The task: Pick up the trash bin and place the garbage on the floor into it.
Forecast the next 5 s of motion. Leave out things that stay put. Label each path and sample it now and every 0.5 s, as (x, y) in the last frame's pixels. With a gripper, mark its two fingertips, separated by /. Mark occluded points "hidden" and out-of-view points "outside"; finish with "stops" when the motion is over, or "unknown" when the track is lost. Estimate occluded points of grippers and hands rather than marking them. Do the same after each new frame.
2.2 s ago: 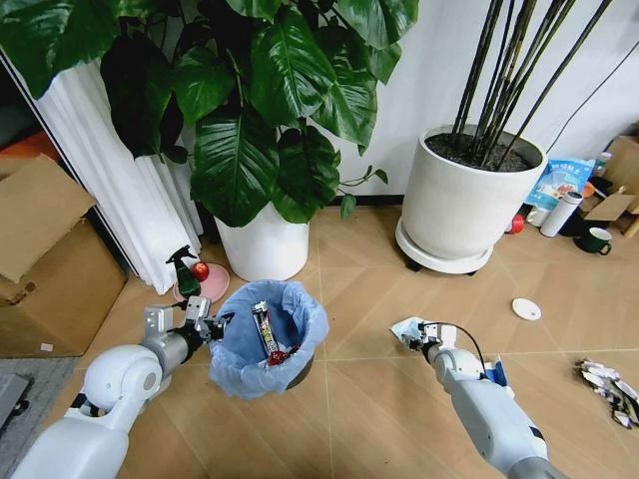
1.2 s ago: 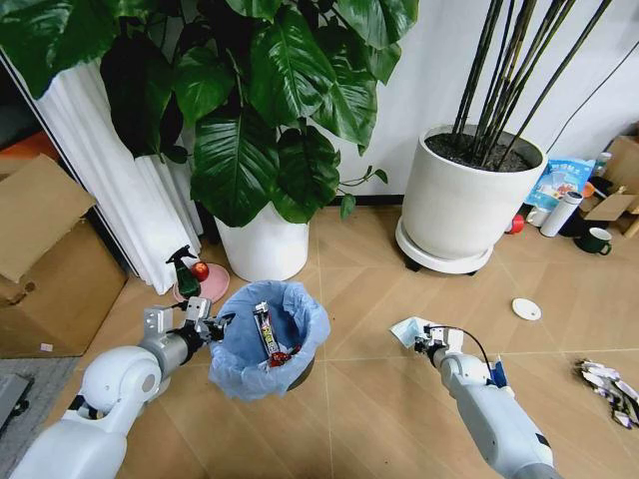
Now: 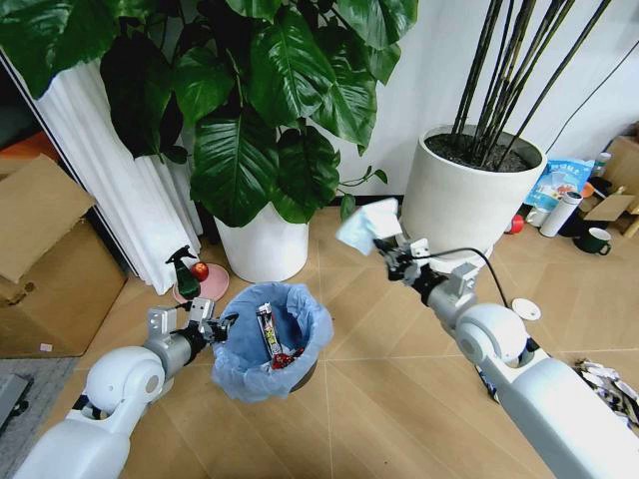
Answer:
light blue face mask: (368, 226) (278, 254) (277, 304) (281, 345) (280, 347) (280, 348) (281, 349) (282, 350) (282, 350) (282, 350) (270, 341)
crushed blue and white paper cup: (496, 380) hidden (496, 380) (496, 380) hidden (479, 382) (457, 383) (425, 383) (387, 384) (352, 385) (329, 386)
crumpled cardboard scrap: (610, 392) (610, 392) (610, 392) (610, 392) (610, 392) (600, 393) (575, 394) hidden (494, 397) (468, 397) (445, 398)
white cup lid: (526, 309) (526, 309) (526, 309) (526, 309) (526, 309) (515, 310) hidden hidden (431, 311) (409, 312) (390, 312)
black and red snack wrapper: (273, 336) (274, 336) (274, 335) (273, 334) (271, 336) (271, 336) (272, 337) (272, 337) (272, 338) (273, 338) (260, 330)
robot's right gripper: (375, 241)/(375, 242) (292, 271)/(292, 271) (285, 299)/(281, 303) (299, 287)/(278, 305) (378, 253)/(344, 264) (433, 267)/(399, 274) (433, 267)/(399, 273) (436, 272)/(402, 278) (435, 275)/(400, 281) (435, 275)/(402, 281) (425, 295)/(394, 305)

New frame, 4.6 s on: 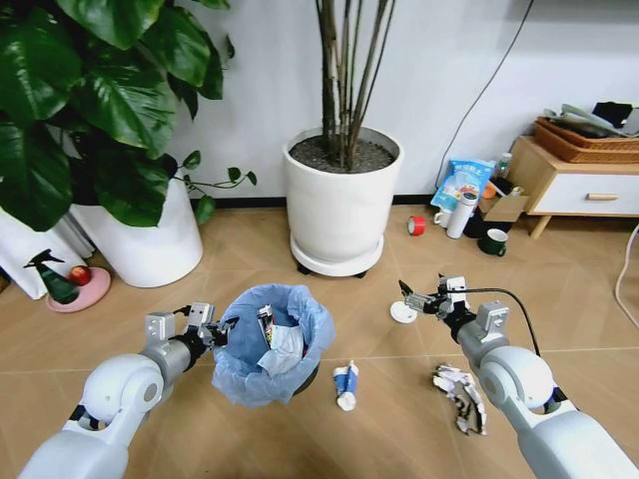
trash bin with blue liner: (274, 344) (258, 335) (242, 329) (238, 330) (240, 330) (244, 330) (247, 331) (254, 331) (276, 327) (294, 318) (290, 317)
light blue face mask: (283, 350) (267, 339) (252, 332) (248, 333) (250, 334) (254, 334) (256, 335) (263, 336) (284, 332) (301, 322) (296, 322)
crushed blue and white paper cup: (345, 385) (326, 386) (329, 386) (329, 386) (328, 386) (327, 385) (333, 376) (369, 298) (341, 243) (295, 268) (285, 327)
crumpled cardboard scrap: (461, 397) (440, 398) stops
white cup lid: (403, 312) (386, 312) (388, 312) (388, 312) (388, 312) (388, 312) (388, 312) (388, 312) (388, 312) hidden hidden
black and red snack wrapper: (273, 338) (257, 328) (241, 323) (237, 324) (239, 324) (243, 324) (246, 324) (254, 325) (276, 321) (293, 313) (290, 313)
robot's left gripper: (236, 319)/(236, 319) (219, 311)/(219, 311) (201, 308)/(201, 308) (201, 308)/(201, 308) (203, 308)/(203, 308) (207, 308)/(207, 308) (209, 308)/(209, 308) (217, 308)/(217, 308) (242, 301)/(242, 301) (262, 292)/(262, 292) (261, 291)/(261, 291)
robot's right gripper: (436, 276)/(402, 282) (417, 310)/(388, 322) (368, 351)/(343, 368) (349, 371)/(323, 382) (335, 376)/(308, 385) (333, 380)/(317, 383) (331, 377)/(331, 377) (377, 301)/(376, 301) (350, 227)/(350, 227) (298, 263)/(298, 263) (306, 274)/(291, 283)

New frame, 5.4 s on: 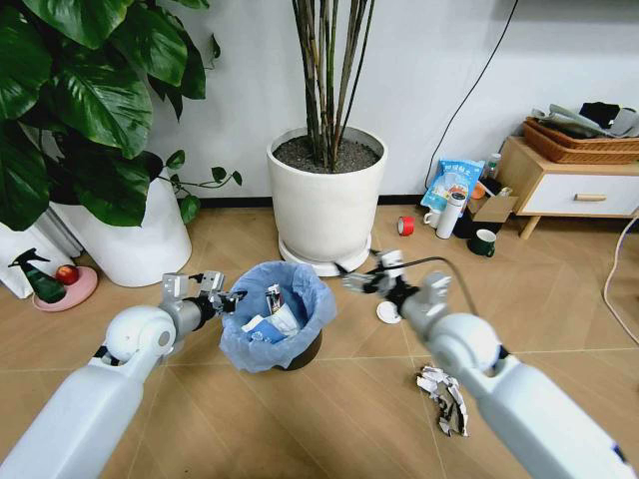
trash bin with blue liner: (278, 317) (279, 320) (281, 322) (281, 326) (281, 327) (281, 329) (283, 332) (286, 335) (289, 332) (292, 328) (290, 325)
light blue face mask: (283, 322) (284, 325) (286, 328) (285, 331) (285, 333) (285, 336) (287, 338) (291, 341) (294, 339) (296, 337) hidden
crushed blue and white paper cup: (266, 331) (267, 335) (268, 338) (267, 341) (266, 343) (266, 345) (268, 348) (271, 350) (274, 346) (277, 341) (275, 339)
crumpled cardboard scrap: (442, 398) (442, 398) (442, 398) (439, 398) (434, 395) (438, 370) (413, 316) (365, 253) (328, 262) (293, 290) (287, 305)
black and red snack wrapper: (279, 313) (280, 315) (282, 318) (281, 320) (281, 322) (281, 324) (283, 326) (286, 328) hidden hidden hidden
robot's left gripper: (245, 292)/(245, 292) (243, 295)/(243, 295) (247, 299)/(247, 299) (247, 300)/(247, 300) (246, 302)/(246, 302) (245, 303)/(246, 303) (246, 306)/(246, 306) (250, 308)/(250, 308) (255, 306)/(255, 306) (258, 302)/(258, 302) (259, 300)/(259, 300)
robot's right gripper: (361, 251)/(332, 263) (444, 305)/(414, 315) (475, 383)/(445, 391) (459, 394)/(430, 399) (442, 389)/(428, 391) (441, 372)/(441, 372) (440, 294)/(439, 294) (391, 235)/(391, 235) (309, 250)/(309, 250) (298, 275)/(292, 279) (308, 270)/(284, 285)

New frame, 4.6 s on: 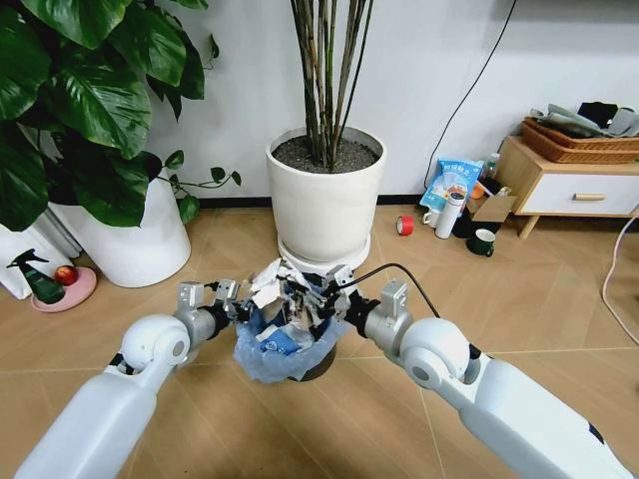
crumpled cardboard scrap: (287, 295) (287, 307) (288, 316) (288, 320) stops
robot's right gripper: (301, 277)/(291, 284) (316, 262)/(289, 278) (411, 277)/(381, 281) (423, 310)/(395, 309) (420, 314)/(394, 310) (414, 318)/(392, 313) (404, 319)/(395, 317) (399, 319)/(399, 319) (405, 295)/(405, 295) (409, 259)/(408, 259) (395, 219)/(395, 219)

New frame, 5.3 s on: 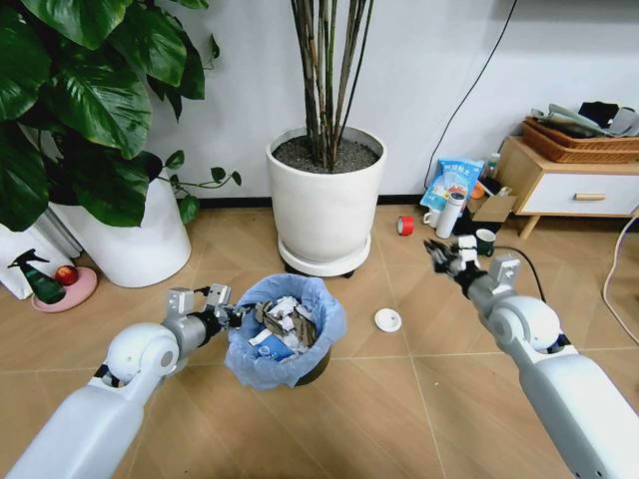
white cup lid: (387, 320) (387, 320) (387, 320) (387, 320) (387, 320) (390, 316) (396, 306) (402, 296) (386, 288) (339, 284) (291, 279)
robot's right gripper: (427, 239)/(424, 240) (434, 305)/(417, 303) (407, 314)/(382, 311) (412, 324)/(386, 319) (410, 326)/(391, 322) (402, 326)/(397, 325) (402, 324)/(401, 324) (411, 306)/(411, 306) (417, 254)/(417, 254) (371, 215)/(371, 215) (293, 264)/(293, 265)

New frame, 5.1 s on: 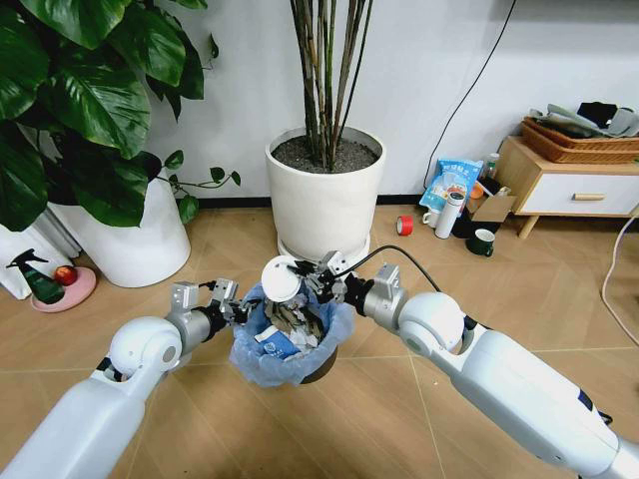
white cup lid: (282, 278) (277, 310) (272, 336) (265, 337) (267, 338) (269, 340) (270, 341) (272, 343) stops
robot's right gripper: (293, 266)/(291, 268) (303, 257)/(286, 274) (319, 248)/(290, 272) (415, 242)/(381, 251) (453, 280)/(414, 285) (462, 284)/(421, 289) (459, 286)/(419, 291) (457, 289)/(417, 294) (457, 291)/(417, 296) (458, 294)/(418, 299) (460, 298)/(420, 305)

